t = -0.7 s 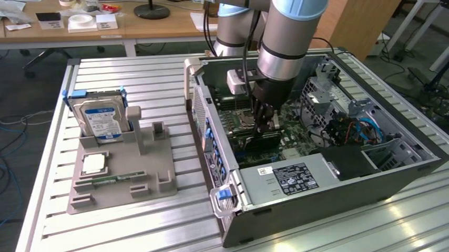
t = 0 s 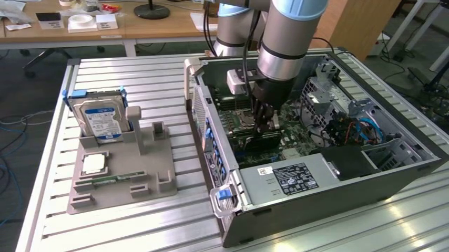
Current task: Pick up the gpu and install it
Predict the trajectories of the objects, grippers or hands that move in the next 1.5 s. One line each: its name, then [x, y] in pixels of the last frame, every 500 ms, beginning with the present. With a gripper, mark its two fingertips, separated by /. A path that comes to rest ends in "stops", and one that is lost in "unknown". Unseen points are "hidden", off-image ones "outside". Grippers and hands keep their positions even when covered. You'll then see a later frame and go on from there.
gripper: [257, 135]/[257, 135] [257, 132]/[257, 133] [259, 129]/[259, 129] [260, 125]/[260, 125]

